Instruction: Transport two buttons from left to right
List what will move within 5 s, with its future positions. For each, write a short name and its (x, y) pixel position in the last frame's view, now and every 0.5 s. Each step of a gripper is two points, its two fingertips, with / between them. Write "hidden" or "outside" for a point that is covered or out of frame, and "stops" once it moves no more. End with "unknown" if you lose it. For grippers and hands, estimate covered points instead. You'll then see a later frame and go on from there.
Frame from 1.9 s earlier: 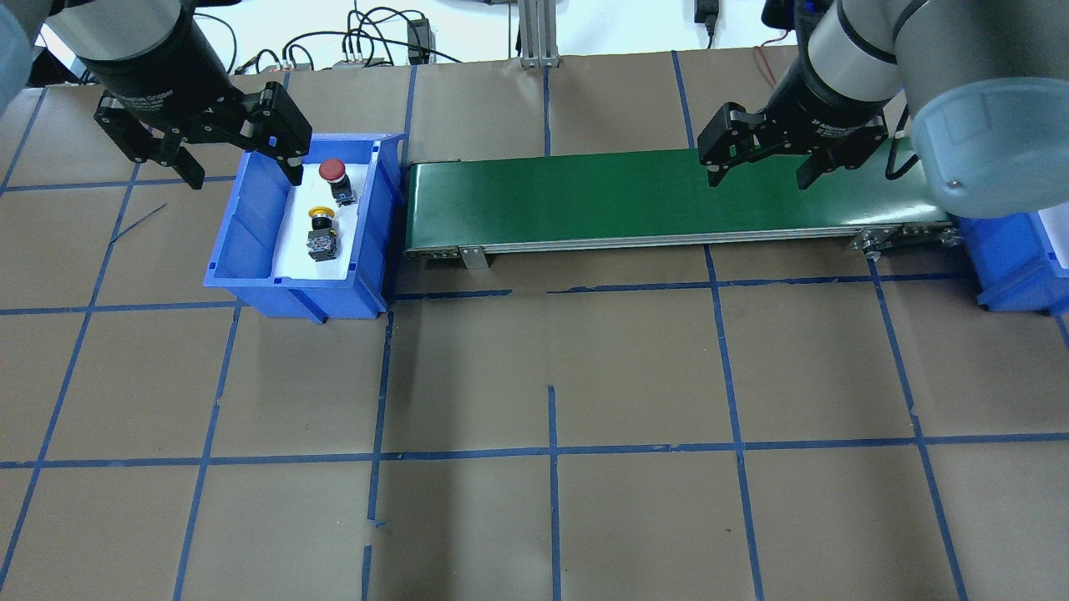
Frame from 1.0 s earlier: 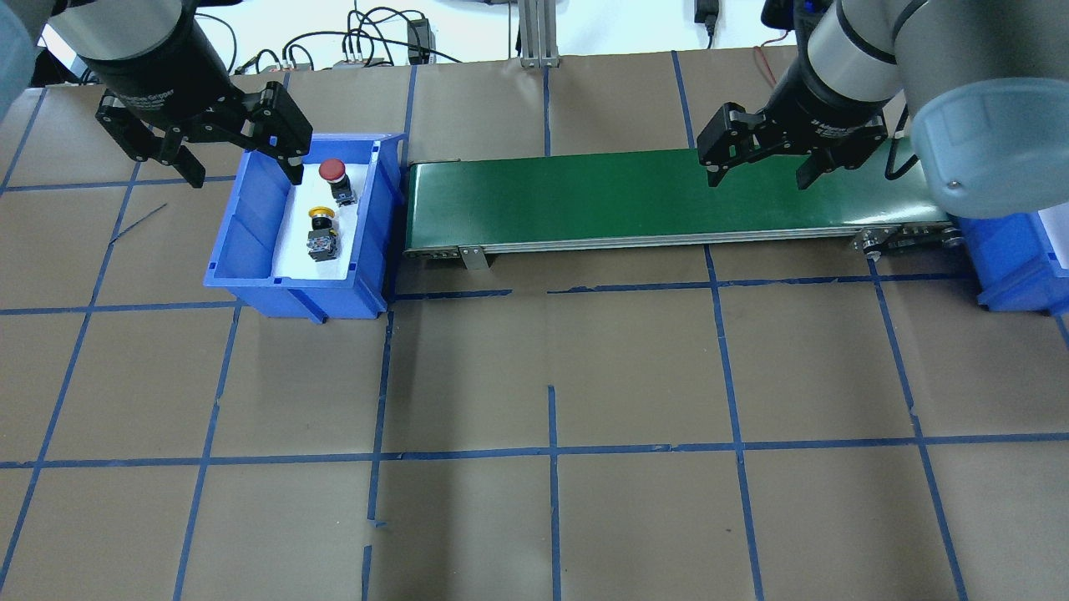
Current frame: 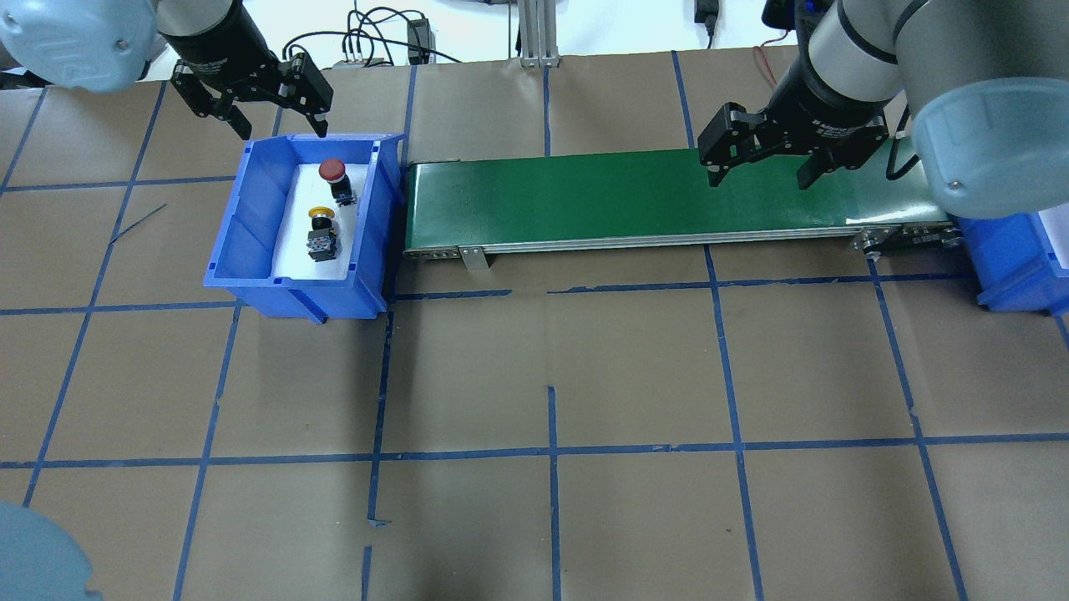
red push button: (337, 182) (337, 182) (337, 182) (337, 182) (337, 182) (336, 182) (338, 178) (354, 160) (370, 143) (423, 164) (437, 176)
robot's left gripper: (251, 134)/(321, 131) (273, 136)/(336, 130) (294, 148)/(352, 139) (302, 168)/(359, 157) (306, 171)/(359, 159) (311, 177)/(358, 167) (314, 176)/(340, 170) (294, 145)/(320, 138) (355, 143)/(383, 136) (416, 162)/(442, 159) (424, 175)/(449, 176)

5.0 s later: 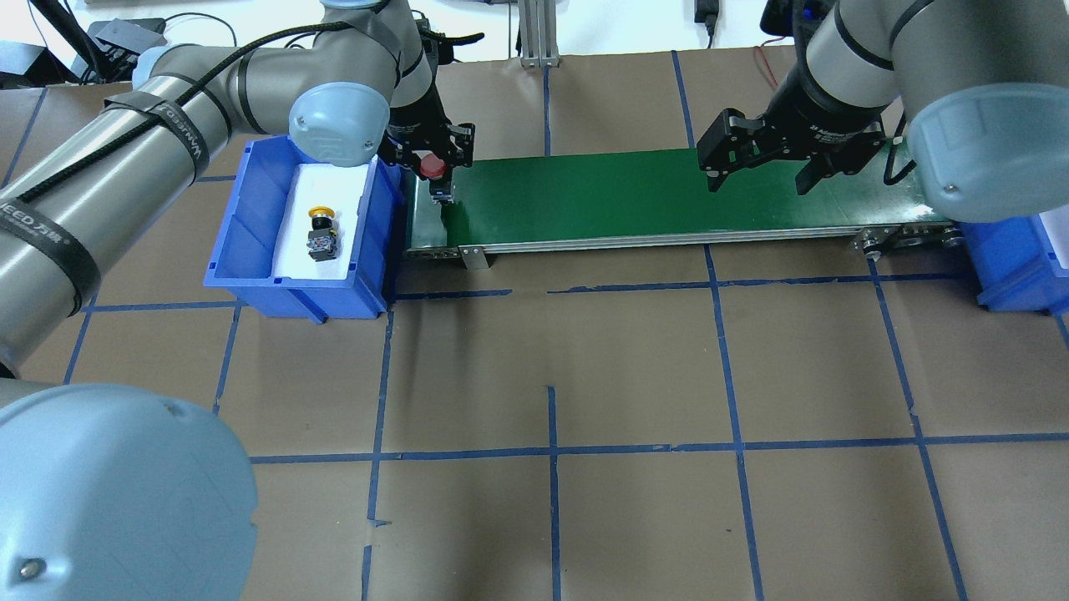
red push button: (438, 177) (442, 183) (452, 184) (462, 184) (470, 184) (479, 183) (489, 182) (498, 182) (508, 182) (516, 180) (525, 180)
robot's left gripper: (425, 176)/(449, 176) (428, 180)/(453, 180) (404, 158)/(465, 157) (336, 141)/(403, 136) (287, 167)/(352, 158) (275, 190)/(336, 181) (292, 214)/(349, 203) (303, 211)/(358, 198) (296, 205)/(351, 194) (297, 205)/(350, 196) (297, 211)/(346, 204)

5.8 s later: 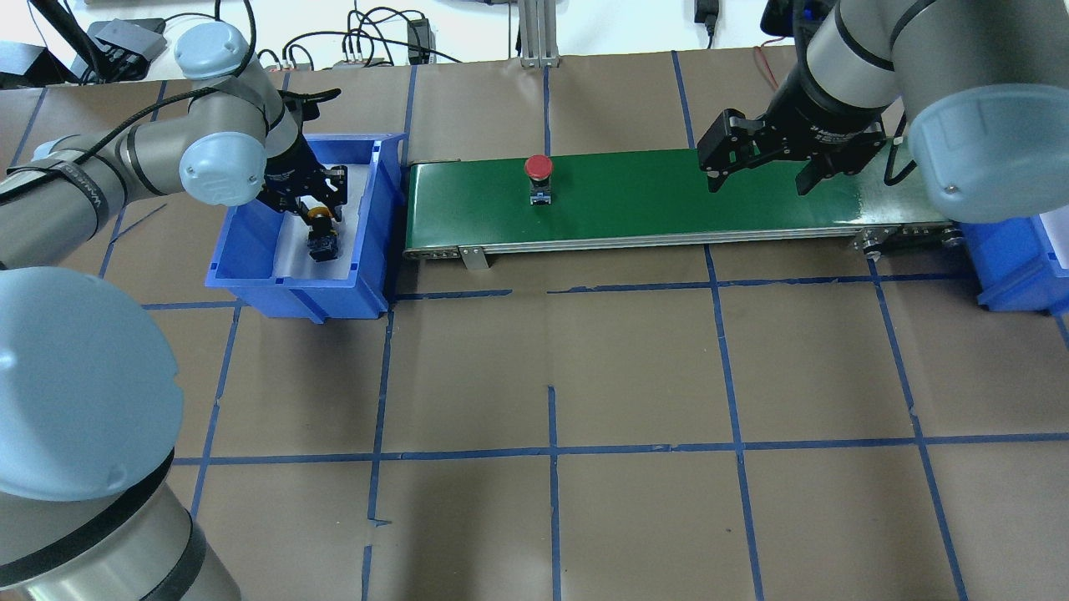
red push button: (540, 180) (548, 179) (558, 179) (566, 179) (575, 178) (585, 177) (593, 177) (602, 177) (612, 175) (620, 175) (629, 175)
yellow push button: (321, 234) (307, 224) (281, 201) (309, 172) (370, 159) (435, 156) (445, 177) (446, 191) (450, 197) (461, 199) (471, 200)
robot's left gripper: (308, 220)/(338, 216) (297, 210)/(322, 207) (270, 185)/(299, 181) (282, 154)/(313, 149) (356, 141)/(386, 136) (423, 137)/(451, 133) (433, 160)/(460, 158) (436, 174)/(461, 173) (437, 179)/(462, 178) (415, 160)/(472, 158) (349, 168)/(422, 169)

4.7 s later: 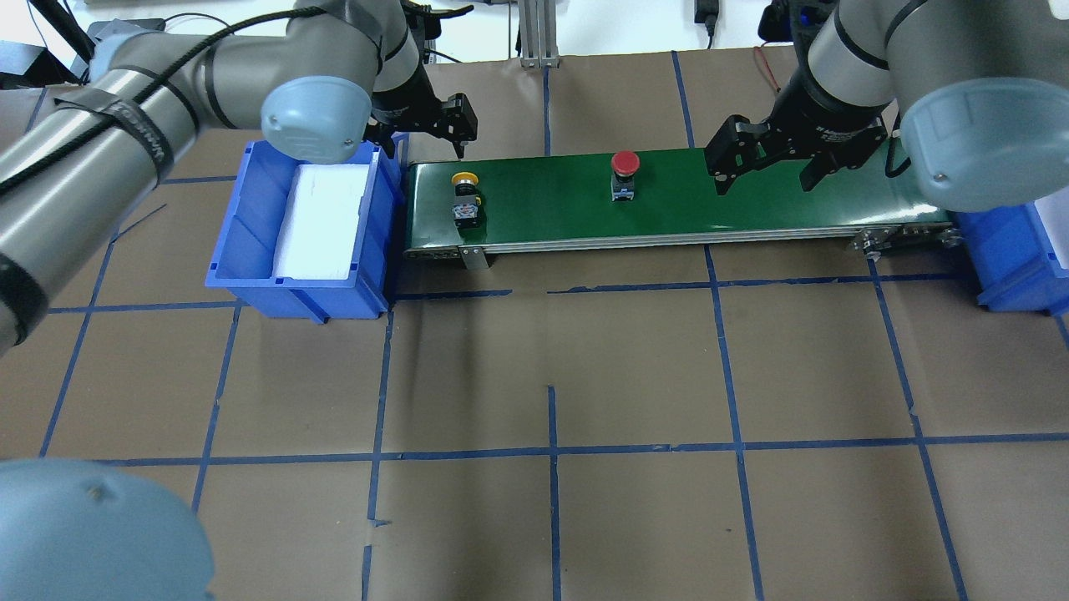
red push button: (625, 175) (634, 175) (643, 174) (653, 174) (663, 174) (672, 174) (678, 174) (687, 172) (695, 172) (704, 172) (712, 172)
yellow push button: (466, 200) (475, 200) (485, 199) (493, 199) (502, 197) (511, 197) (519, 197) (527, 195) (534, 195) (542, 195) (550, 195)
robot's left gripper: (393, 154)/(456, 153) (294, 192)/(375, 190) (215, 216)/(307, 208) (198, 203)/(297, 200) (146, 193)/(249, 195) (176, 180)/(274, 183) (203, 214)/(294, 216) (219, 218)/(306, 220) (216, 229)/(304, 231) stops
robot's right gripper: (722, 187)/(801, 184) (715, 208)/(790, 206) (712, 189)/(783, 186) (706, 172)/(775, 170) (701, 168)/(767, 166) (699, 160)/(765, 159) (696, 164)/(760, 162) (692, 166)/(754, 165) stops

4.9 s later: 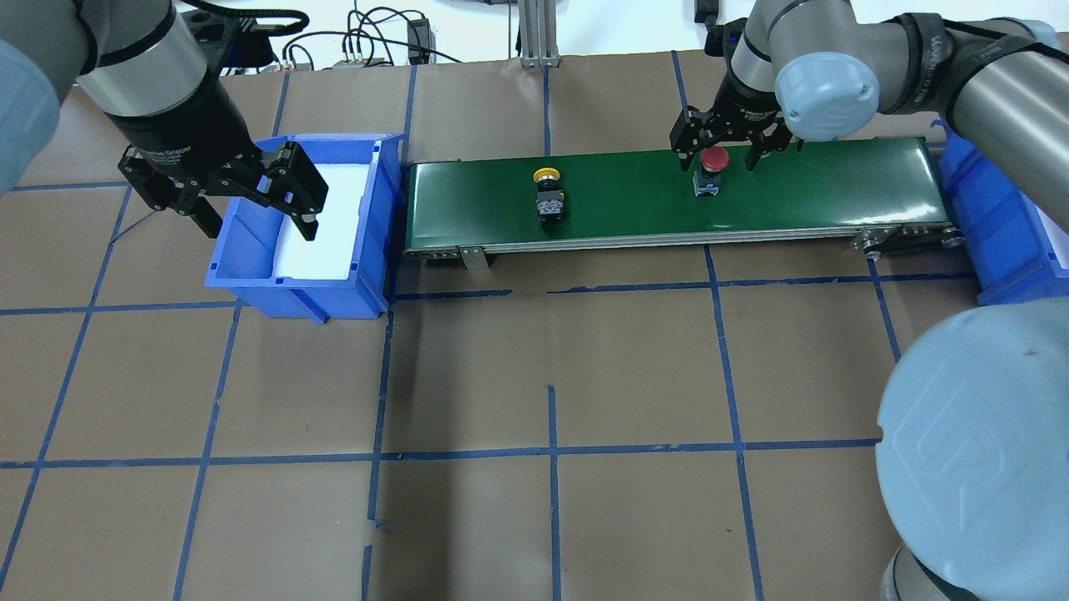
red push button: (710, 172) (724, 167) (764, 142) (878, 118) (955, 141) (1031, 163) (1065, 176) (1062, 186) (1061, 203) (1062, 209) (1062, 214)
yellow push button: (548, 195) (557, 194) (564, 194) (574, 194) (582, 193) (591, 192) (599, 192) (608, 192) (617, 192) (626, 191) (635, 190)
robot's right gripper: (687, 166)/(747, 165) (697, 163)/(743, 162) (748, 136)/(777, 135) (873, 103)/(908, 101) (1067, 118)/outside outside outside (1066, 175)/outside (1063, 198)/outside (1066, 208)/outside (1067, 196)/outside

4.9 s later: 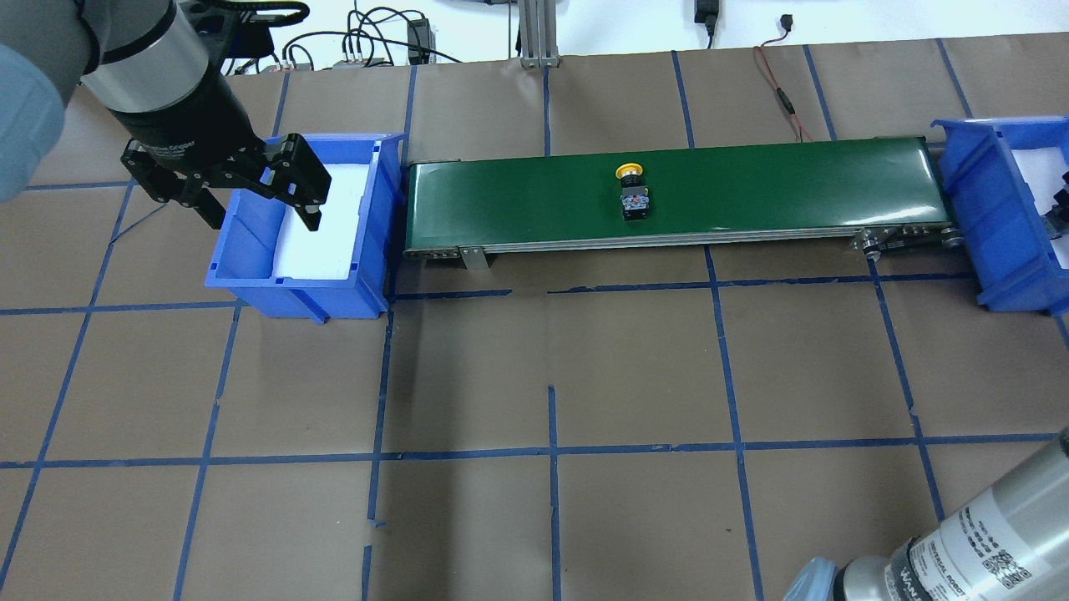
yellow push button: (633, 190) (641, 190) (649, 190) (656, 190) (664, 190) (672, 190) (679, 189) (688, 189) (697, 189) (705, 189) (712, 189)
robot's right gripper: (1066, 199)/outside (1067, 157)/outside (940, 125)/(1008, 112) (802, 153)/(870, 148) (739, 162)/(807, 156) (710, 165)/(776, 161) (697, 180)/(760, 177) (689, 187)/(751, 186) (688, 191)/(749, 191) (687, 193)/(746, 193) (687, 199)/(742, 198)

